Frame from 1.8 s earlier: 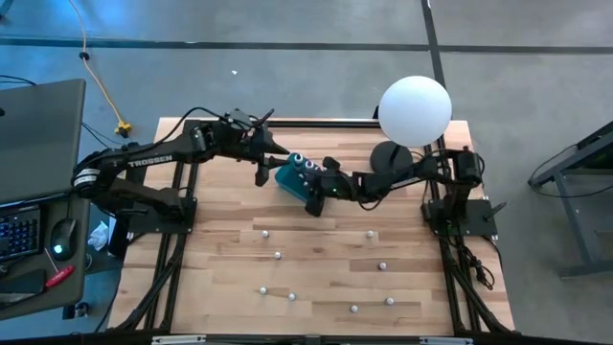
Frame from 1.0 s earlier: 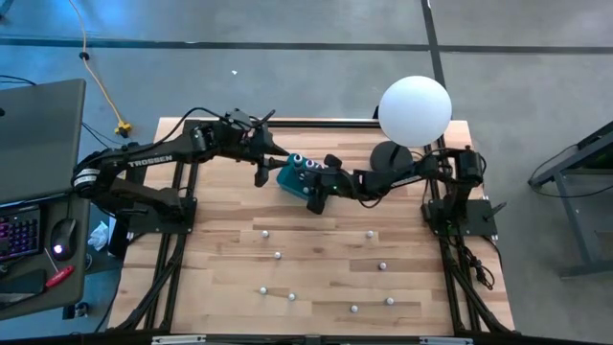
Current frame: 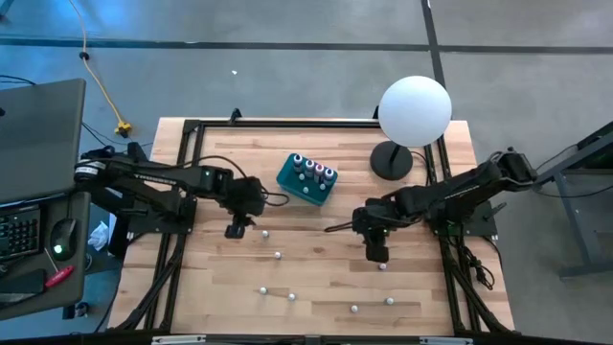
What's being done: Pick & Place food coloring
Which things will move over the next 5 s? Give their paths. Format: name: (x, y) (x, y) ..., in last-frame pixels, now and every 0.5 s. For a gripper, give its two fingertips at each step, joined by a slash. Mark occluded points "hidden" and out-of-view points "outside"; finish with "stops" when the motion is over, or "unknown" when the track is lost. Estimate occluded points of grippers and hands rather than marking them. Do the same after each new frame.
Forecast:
robot's left gripper: (258, 216)/(256, 224) (261, 215)/(259, 223) (261, 215)/(259, 223) (262, 214)/(260, 223) (263, 214)/(260, 223) (261, 215)/(259, 223) (261, 215)/(259, 223) (260, 231)/(256, 239) (266, 233)/(263, 241) (268, 237)/(266, 242) (275, 221)/(274, 226)
robot's right gripper: (364, 242)/(364, 236) (370, 239)/(370, 233) (368, 237)/(368, 233) (337, 215)/(338, 211) (320, 195)/(320, 191) (323, 196)/(323, 191) (320, 198)/(320, 190) (327, 221)/(328, 215) (335, 243)/(335, 239) (339, 243)/(340, 240) (355, 230)/(355, 228)

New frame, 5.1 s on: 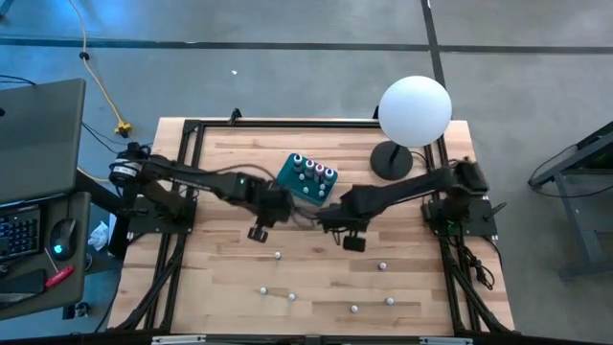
robot's left gripper: (280, 214)/(278, 219) (286, 174)/(285, 178) (289, 170)/(288, 175) (292, 171)/(291, 175) (291, 171)/(291, 175) (291, 169)/(289, 177) (295, 169)/(292, 177) (275, 194)/(271, 202) (255, 194)/(252, 205) (263, 214)/(262, 225) (279, 237)/(276, 247)
robot's right gripper: (358, 221)/(358, 220) (373, 193)/(373, 193) (377, 195)/(377, 194) (373, 217)/(374, 216) (368, 219)/(368, 218) (363, 221)/(363, 220) (352, 217)/(352, 217) (351, 210)/(351, 210) (346, 211)/(346, 210) (337, 224)/(337, 219) (341, 220)/(342, 211)

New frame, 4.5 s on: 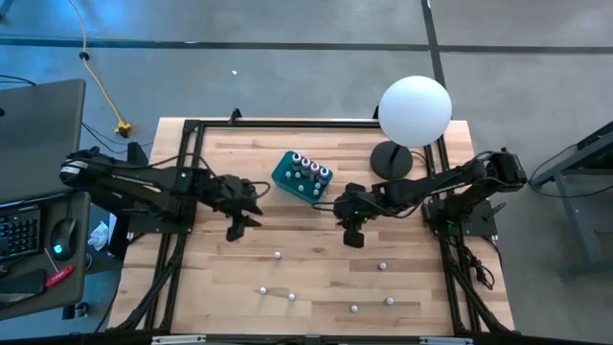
small white-capped food coloring bottle: (278, 255) (278, 255) (278, 255) (278, 255) (278, 255) (278, 255) (278, 255) hidden (292, 263) (292, 264) hidden
robot's left gripper: (263, 214)/(262, 225) (279, 237)/(276, 247) (280, 250)/(276, 260) (282, 252)/(279, 259) (289, 230)/(288, 231) (275, 245)/(275, 246) (279, 249)/(276, 255) (284, 255)/(278, 264) (293, 256)/(288, 264) (297, 264)/(292, 272) (297, 267)/(295, 270)

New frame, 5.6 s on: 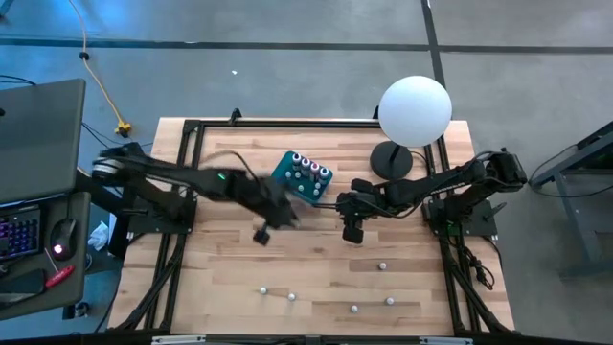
small white-capped food coloring bottle: (295, 223) (303, 198) (310, 197) (310, 197) (309, 196) hidden hidden hidden hidden hidden hidden
robot's left gripper: (300, 223)/(298, 226) (310, 196)/(308, 200) (315, 196)/(313, 200) (316, 194)/(314, 198) (316, 194)/(314, 198) (315, 189)/(315, 192) (275, 178)/(275, 178) (255, 181)/(255, 190) (252, 180)/(252, 192) (253, 186)/(253, 192) (250, 188)/(250, 190)
robot's right gripper: (340, 218)/(342, 210) (306, 194)/(309, 186) (296, 189)/(299, 180) (301, 193)/(305, 184) (305, 196)/(310, 187) (312, 193)/(317, 185) (305, 219)/(307, 209) (305, 214)/(305, 205) (306, 217)/(307, 208) stops

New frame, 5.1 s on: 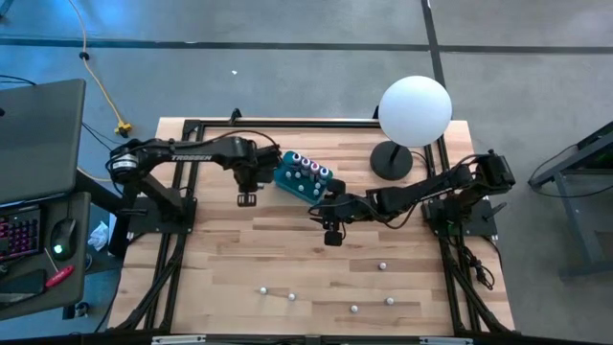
small white-capped food coloring bottle: (354, 309) (354, 309) (354, 309) (354, 309) (354, 309) hidden hidden hidden hidden (292, 183) (291, 183)
robot's left gripper: (252, 185)/(252, 188) (282, 171)/(282, 174) (290, 178)/(289, 181) (295, 174)/(293, 181) (309, 166)/(307, 174) (308, 169)/(307, 177) (309, 169)/(308, 177) (309, 169)/(308, 178) (284, 147)/(284, 156) (272, 134)/(274, 144) (274, 137)/(275, 147)
robot's right gripper: (311, 218)/(311, 209) (311, 217)/(312, 208) (315, 230)/(315, 221) (347, 284)/(341, 277) (360, 320)/(352, 313) (353, 319)/(346, 311) (352, 312)/(347, 304) (349, 305)/(345, 299) (320, 276)/(319, 270) (299, 183)/(300, 179) (303, 190)/(304, 181)

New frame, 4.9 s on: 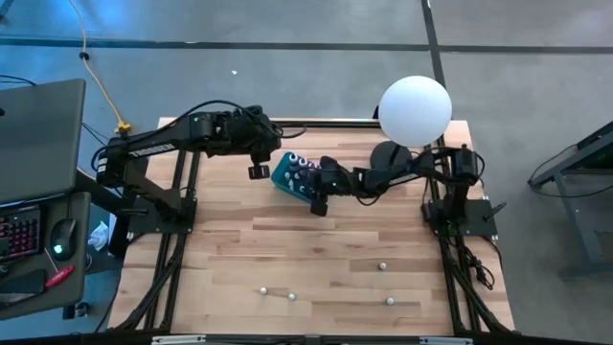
small white-capped food coloring bottle: (382, 266) (382, 266) hidden hidden hidden hidden hidden hidden hidden hidden (310, 186)
robot's left gripper: (274, 137)/(275, 147) (269, 165)/(268, 174) (285, 188)/(284, 196) (296, 184)/(295, 192) (296, 186)/(295, 194) (295, 187)/(295, 195) (294, 187)/(293, 195) (274, 194)/(273, 202) (270, 191)/(270, 199) (271, 197)/(271, 205) (264, 249)/(260, 257)
robot's right gripper: (303, 189)/(304, 183) (309, 210)/(309, 200) (374, 257)/(374, 248) (383, 271)/(383, 262) (381, 271)/(383, 262) (383, 265)/(385, 260) (350, 245)/(351, 241) (312, 197)/(313, 193) (310, 192)/(311, 186) (316, 197)/(316, 190) (324, 228)/(323, 222)

